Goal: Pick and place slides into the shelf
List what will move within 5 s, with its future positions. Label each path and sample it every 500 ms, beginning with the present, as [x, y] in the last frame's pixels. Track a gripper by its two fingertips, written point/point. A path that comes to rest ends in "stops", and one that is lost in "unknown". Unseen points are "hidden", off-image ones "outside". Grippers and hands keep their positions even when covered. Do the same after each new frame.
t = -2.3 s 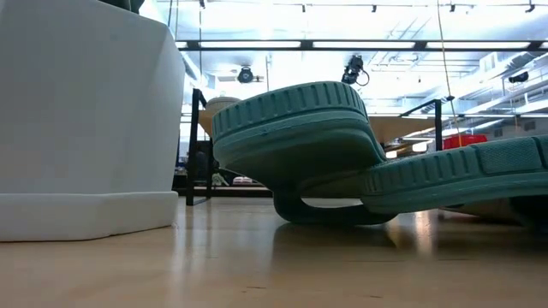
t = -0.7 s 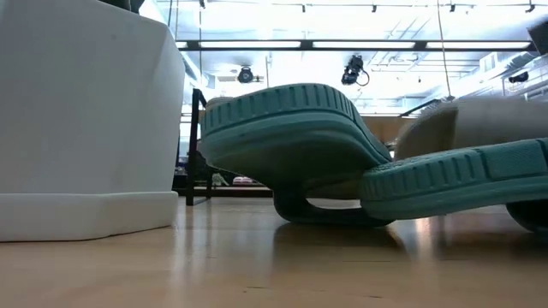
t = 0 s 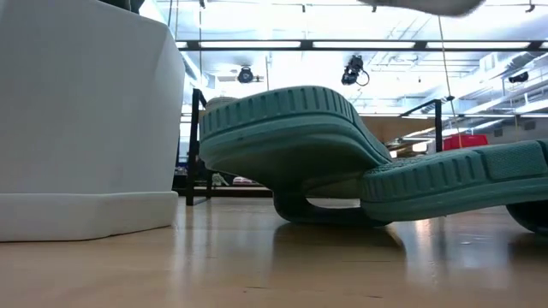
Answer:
beige slide sandal: [420, 2] hidden [308, 26] [303, 39] [290, 62] [277, 79] [276, 82] [276, 86] [277, 90] [283, 94] [284, 93]
robot's right gripper: outside outside [334, 4]/[337, 11] [312, 23]/[313, 30] [293, 43]/[295, 49] [283, 60]/[285, 65] [285, 64]/[288, 70] [286, 70]/[288, 76] [289, 76]/[292, 82] [290, 78]/[296, 88] [292, 78]/[300, 91]

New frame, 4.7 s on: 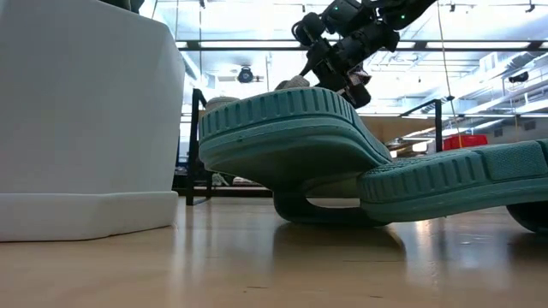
beige slide sandal: [287, 95] [283, 92] [285, 90] [289, 83] [287, 72] [273, 68] [275, 76] [277, 84] hidden hidden hidden
robot's right gripper: [294, 81]/[301, 92] [290, 77]/[294, 84] [292, 74]/[295, 80] [300, 71]/[302, 76] [296, 54]/[298, 59] [276, 39]/[277, 44] [280, 54]/[280, 59] [285, 72]/[286, 77] [288, 70]/[292, 82] [290, 71]/[300, 90] [292, 63]/[306, 88]

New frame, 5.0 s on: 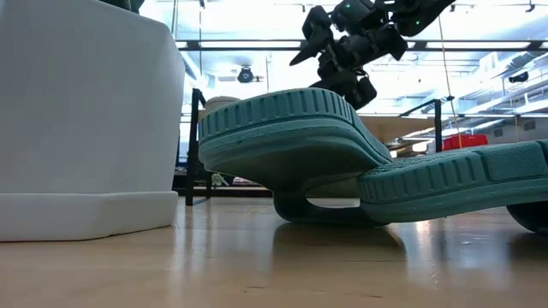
robot's left gripper: outside outside outside outside [225, 25]/[228, 18] [217, 50]/[224, 34] [214, 56]/[221, 38] stops
robot's right gripper: [292, 63]/[306, 88] [298, 22]/[306, 47] [315, 52]/[323, 70] [309, 87]/[317, 101] [316, 114]/[324, 127] [302, 117]/[308, 131] [300, 126]/[307, 138] [294, 128]/[296, 135] [282, 118]/[282, 120] [292, 118]/[292, 120] [293, 109]/[293, 111]

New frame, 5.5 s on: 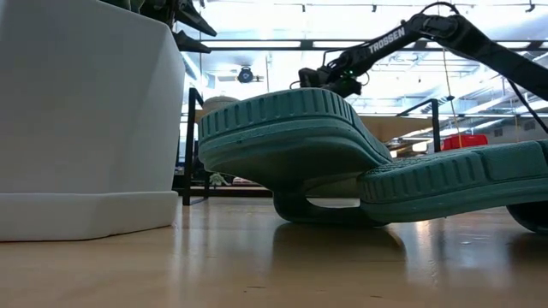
robot's left gripper: [214, 56]/[219, 41] [214, 56]/[220, 41] [214, 56]/[220, 41] [214, 56]/[220, 40] [213, 59]/[219, 44] [226, 68]/[233, 55] [219, 62]/[227, 54] [228, 110]/[237, 99] [220, 125]/[232, 116] [230, 131]/[241, 119] [231, 139]/[243, 127]
robot's right gripper: [288, 113]/[288, 115] [286, 119]/[287, 123] [277, 118]/[280, 128] [275, 114]/[280, 128] [270, 100]/[276, 113] [267, 91]/[270, 97] [273, 72]/[275, 80] [296, 32]/[296, 41] [295, 26]/[295, 35] [291, 20]/[291, 30] [288, 16]/[288, 27]

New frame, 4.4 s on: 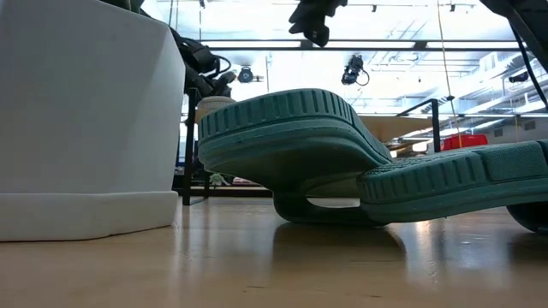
robot's left gripper: [228, 133]/[240, 121] [231, 136]/[242, 124] [238, 134]/[247, 123] [241, 132]/[242, 130] [237, 136]/[237, 135] [234, 131]/[235, 131] [235, 131]/[236, 130] [235, 131]/[237, 130] [230, 126]/[234, 123] [219, 93]/[226, 85] [216, 44]/[220, 35]
robot's right gripper: [292, 21]/[292, 31] [288, 16]/[288, 27] [286, 16]/[286, 26] [285, 19]/[285, 28] [285, 19]/[286, 28] [285, 19]/[286, 28] [285, 19]/[285, 28] [287, 30]/[289, 38] [295, 45]/[297, 52] [327, 53]/[329, 61] [364, 29]/[364, 39]

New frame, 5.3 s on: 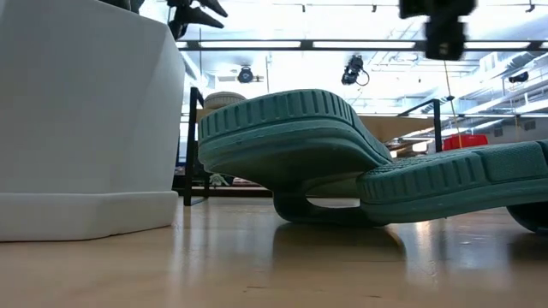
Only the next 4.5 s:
green slide sandal: [295, 153] [295, 153] [295, 153] [295, 153] [295, 153] [295, 153] [295, 153] [300, 170] [302, 159] [282, 162]
green slide sandal: [486, 181] [486, 181] [486, 181] [486, 181] [486, 181] [486, 181] [486, 181] [479, 188] [471, 192] [479, 166]
robot's left gripper: [225, 31]/[229, 22] [227, 10]/outside [166, 30]/[169, 26] [135, 30]/[136, 28] [150, 19]/[151, 17] [156, 9]/[156, 7] stops
robot's right gripper: [424, 36]/[423, 49] [543, 52]/[540, 68] outside outside outside outside outside outside outside outside

